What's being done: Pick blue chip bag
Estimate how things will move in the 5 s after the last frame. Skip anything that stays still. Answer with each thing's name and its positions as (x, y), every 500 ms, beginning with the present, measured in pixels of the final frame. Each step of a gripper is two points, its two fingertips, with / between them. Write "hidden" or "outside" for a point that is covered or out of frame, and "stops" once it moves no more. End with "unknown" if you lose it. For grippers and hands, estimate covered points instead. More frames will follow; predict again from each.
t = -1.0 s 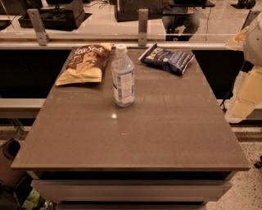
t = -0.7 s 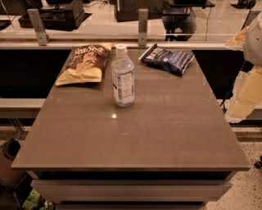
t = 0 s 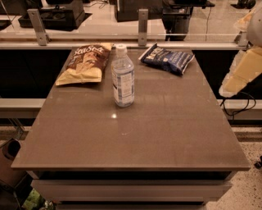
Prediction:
blue chip bag: (167, 59) (167, 59) (167, 59) (167, 59) (167, 59) (167, 59) (167, 59) (167, 59) (167, 59) (164, 60) (160, 61)
robot gripper with yellow fingers: (223, 94)/(235, 25) (216, 78)/(234, 17) (209, 68)/(229, 17) (205, 68)/(224, 26) (199, 69)/(216, 33) (191, 70)/(208, 39) (184, 71)/(200, 44) (177, 72)/(192, 49) (170, 72)/(184, 52) (162, 73)/(172, 55) (157, 74)/(164, 58)

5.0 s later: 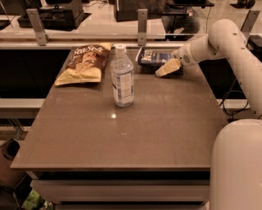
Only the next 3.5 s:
blue chip bag: (160, 61) (161, 62) (162, 61) (162, 61) (162, 54) (162, 42) (162, 32) (163, 26)
robot gripper with yellow fingers: (157, 74)/(164, 58) (158, 71)/(161, 63) (159, 69)/(161, 64) (159, 69)/(161, 64) (159, 62)/(161, 57) (159, 51)/(161, 46) (159, 41)/(161, 36) (160, 34)/(162, 30)

